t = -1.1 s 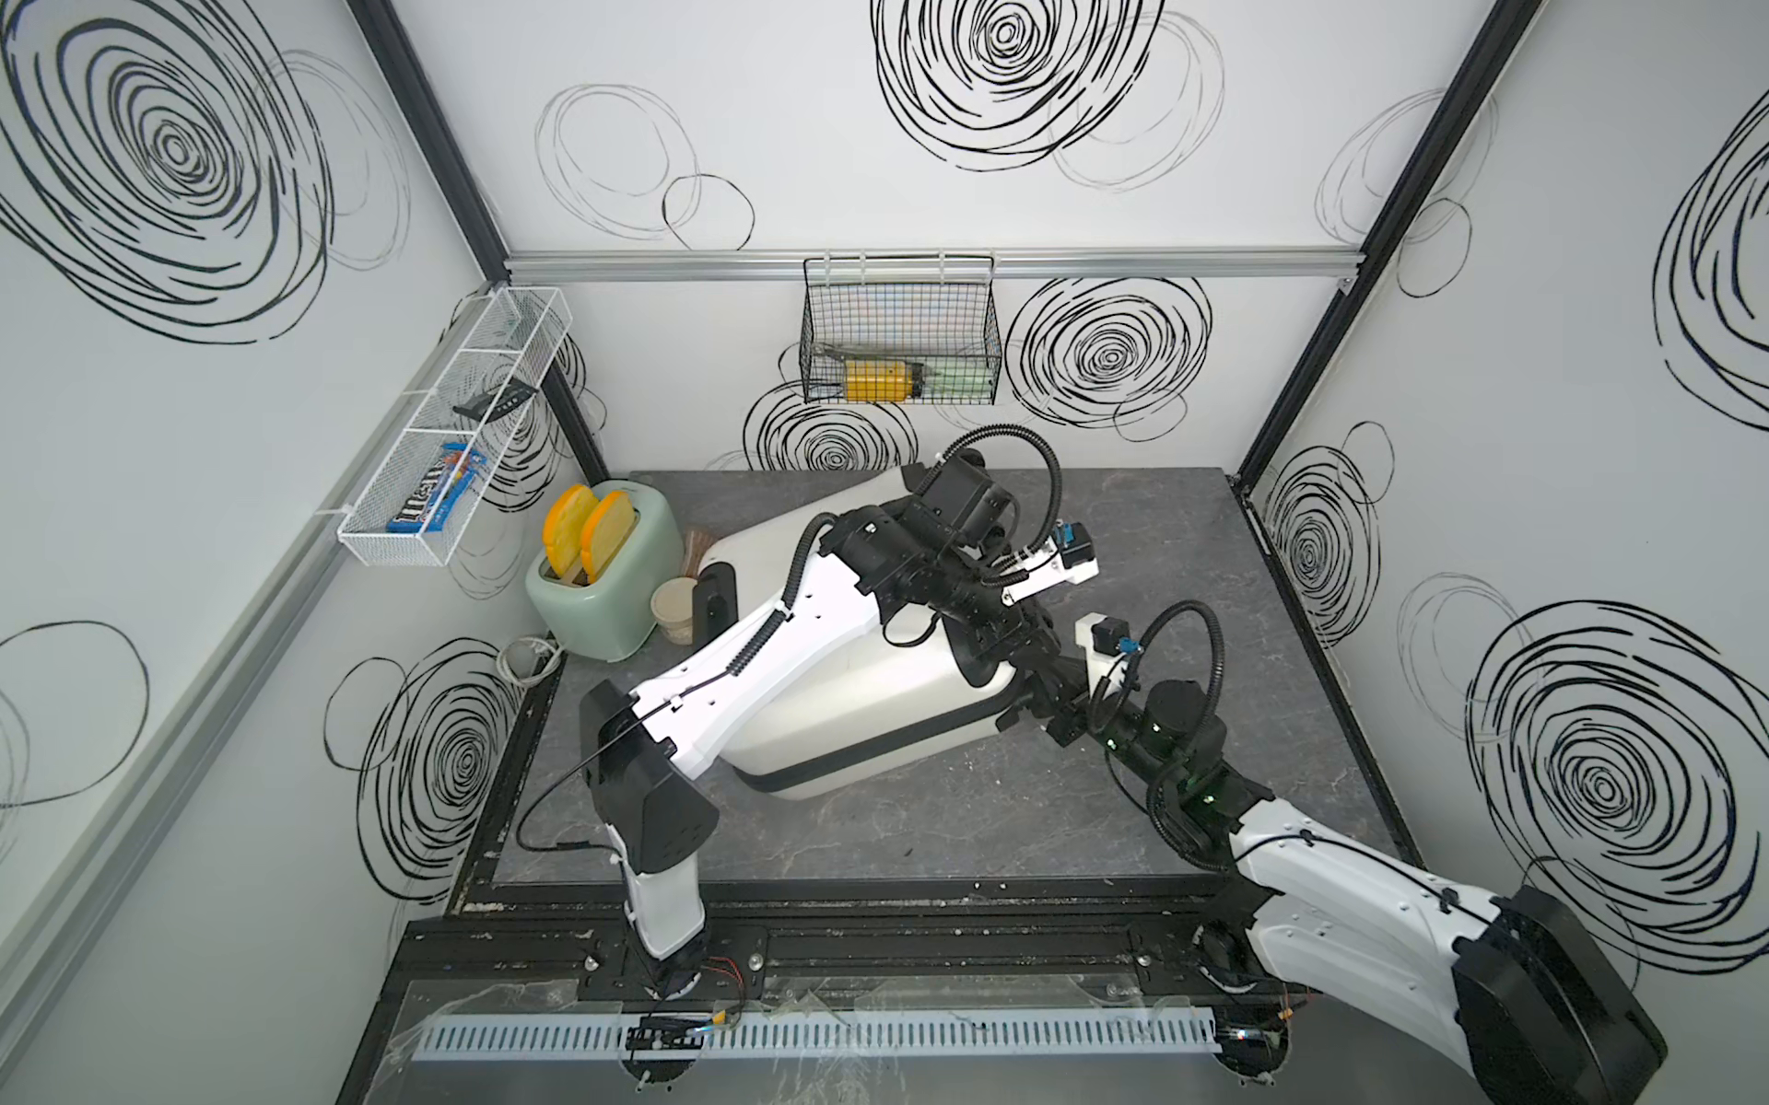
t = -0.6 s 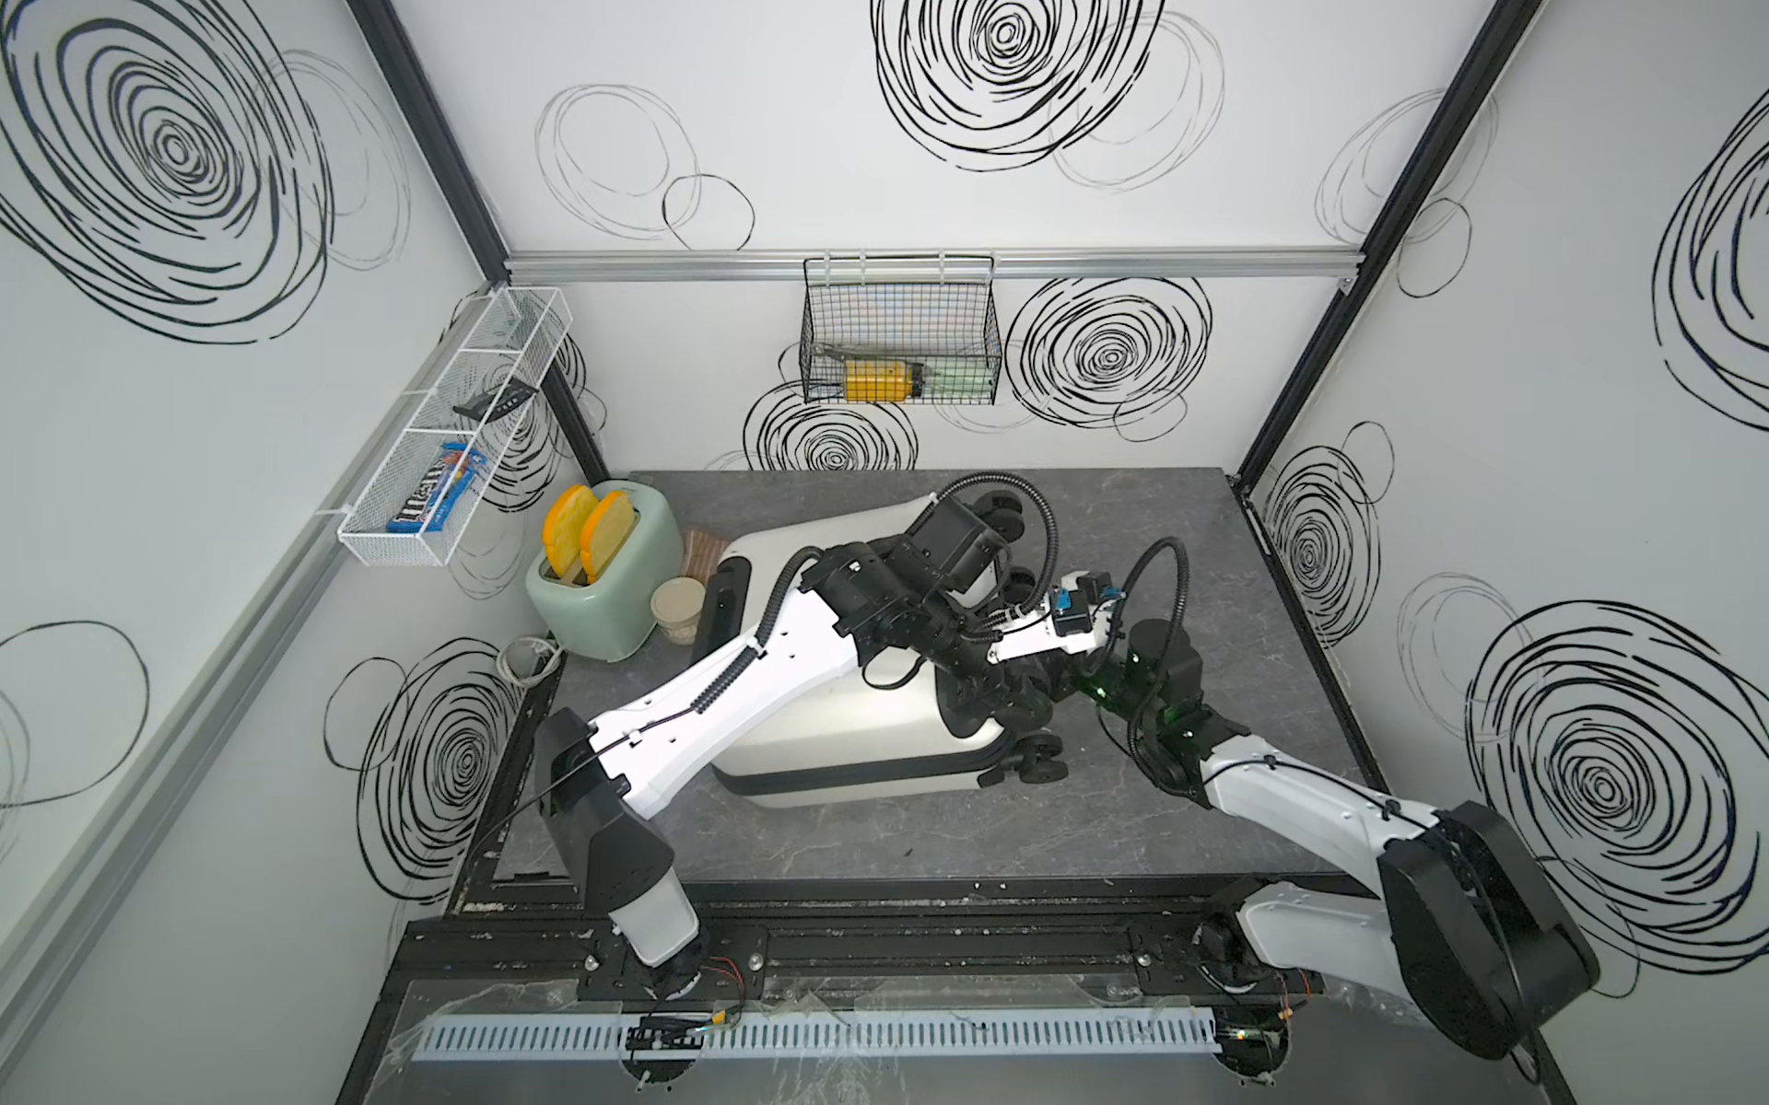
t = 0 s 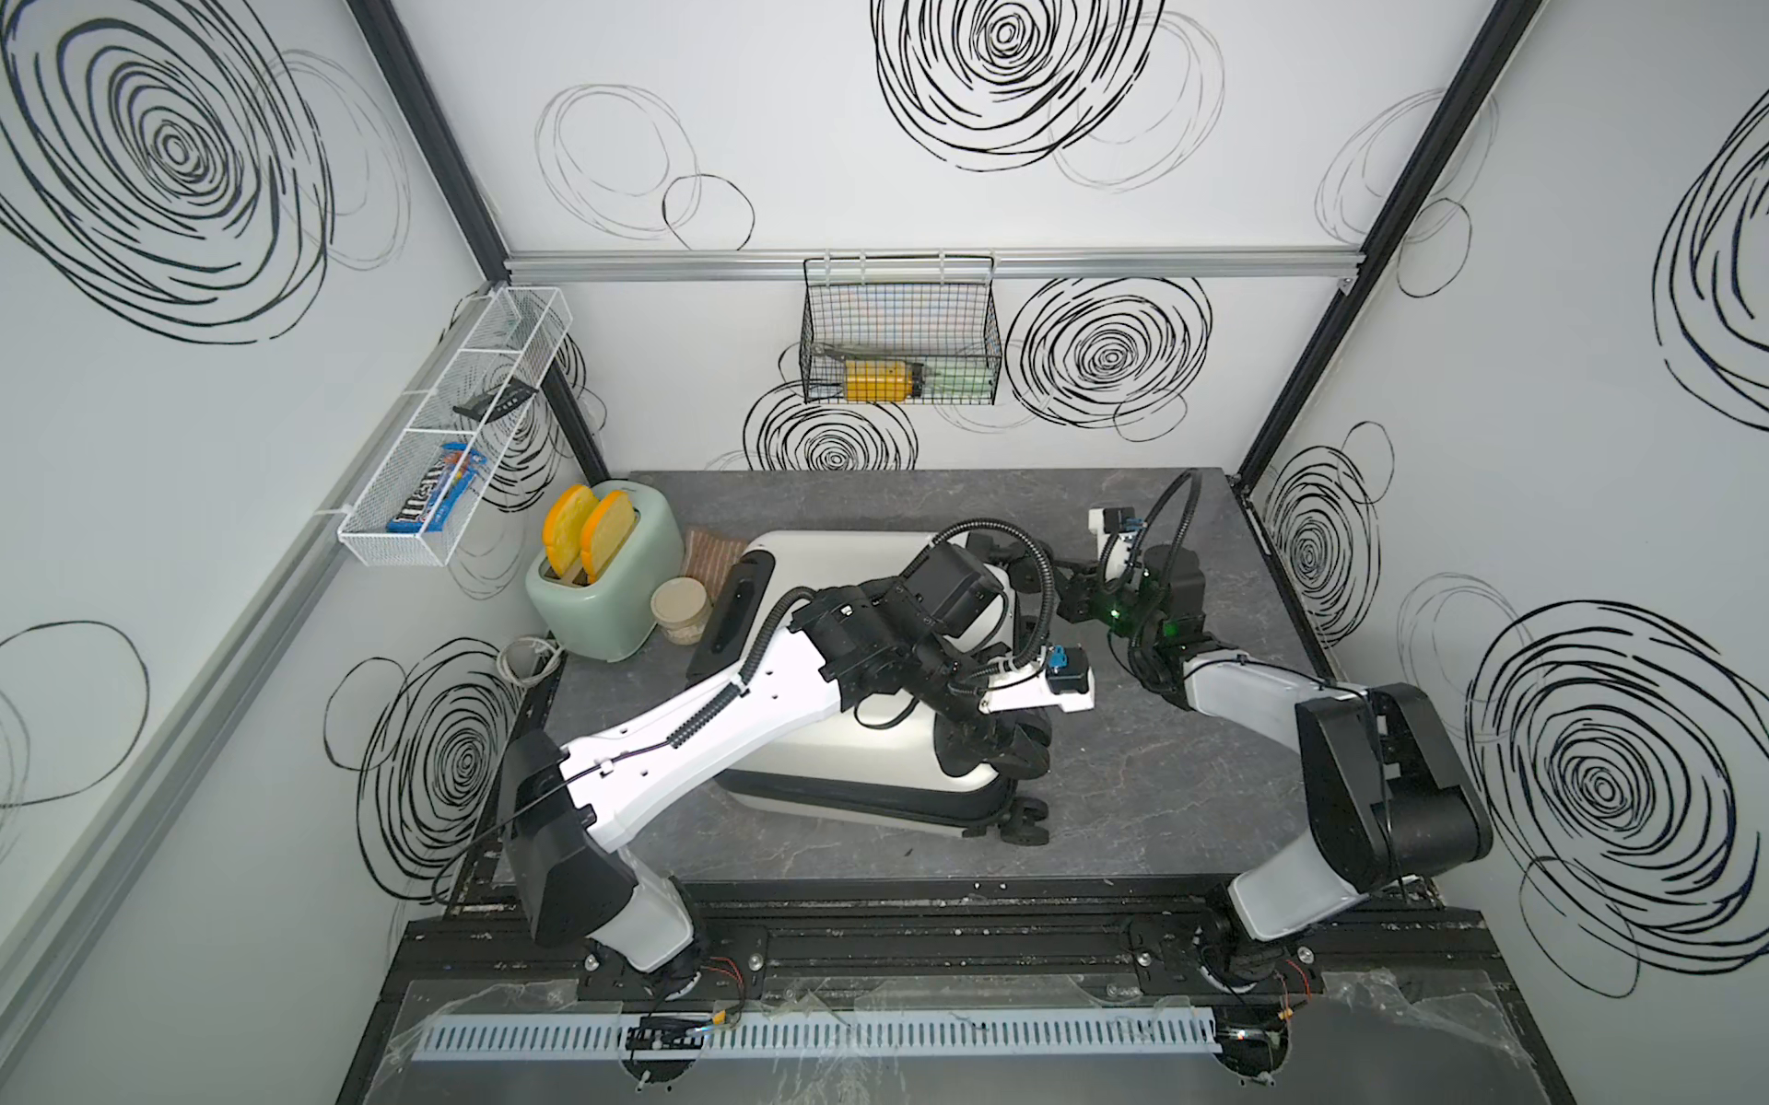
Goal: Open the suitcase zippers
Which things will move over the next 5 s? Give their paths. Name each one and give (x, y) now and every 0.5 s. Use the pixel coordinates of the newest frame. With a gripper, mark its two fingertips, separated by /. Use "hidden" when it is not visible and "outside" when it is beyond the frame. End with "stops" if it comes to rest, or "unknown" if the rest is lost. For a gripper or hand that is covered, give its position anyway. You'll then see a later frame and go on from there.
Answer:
white hard-shell suitcase: (868, 677) (873, 672) (874, 671) (874, 671) (884, 670) (904, 666) (930, 657) (939, 652) (963, 649) (981, 664) (977, 669)
robot's left gripper: (1047, 725)/(1043, 763) (1018, 638)/(1032, 705) (913, 596)/(948, 660) (898, 604)/(934, 664) (886, 599)/(925, 656) (824, 558)/(883, 599) (759, 634)/(815, 625) (783, 708)/(825, 685) (769, 710)/(814, 689) (763, 710)/(810, 691) (779, 716)/(826, 702)
robot's right gripper: (1043, 563)/(1044, 563) (1055, 595)/(1082, 579) (1003, 743)/(1008, 682) (1006, 765)/(1013, 705) (1013, 750)/(1018, 716) (1054, 657)/(1066, 632) (1088, 612)/(1102, 601) (1114, 575)/(1126, 572) (1164, 545)/(1180, 551) (1233, 582)/(1250, 600) (1256, 569)/(1268, 591)

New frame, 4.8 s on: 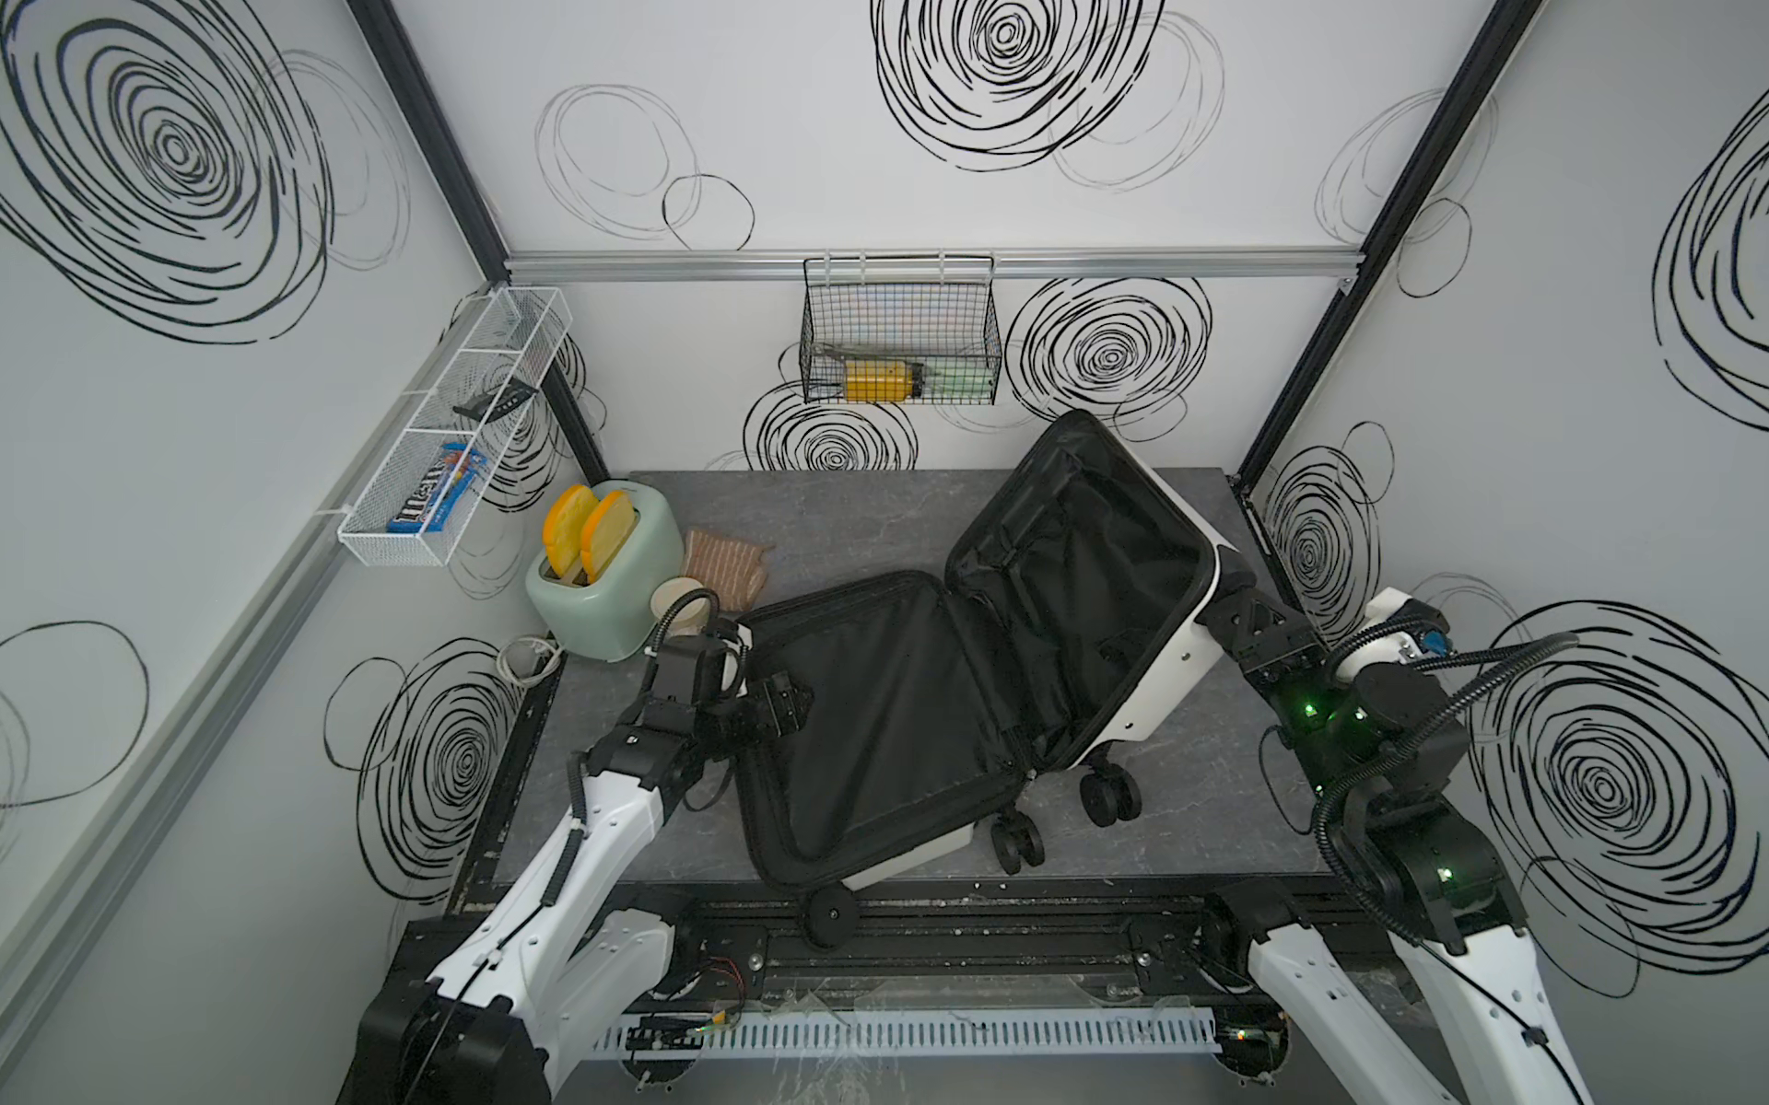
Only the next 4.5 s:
robot's left gripper: (765, 712)/(812, 695) (819, 739)/(866, 736) (831, 652)/(881, 649) (790, 572)/(844, 566) (790, 603)/(842, 601) (801, 656)/(854, 657) (785, 675)/(847, 667) (666, 634)/(736, 623) (677, 645)/(745, 638) (675, 632)/(745, 624)
robot's right gripper: (1243, 592)/(1261, 613) (1261, 565)/(1266, 589) (1226, 531)/(1231, 557) (1210, 526)/(1221, 565) (1131, 600)/(1156, 633) (1088, 575)/(1116, 600) (1065, 534)/(1098, 557) (1177, 577)/(1231, 600) (1153, 630)/(1213, 640) (1126, 632)/(1189, 631)

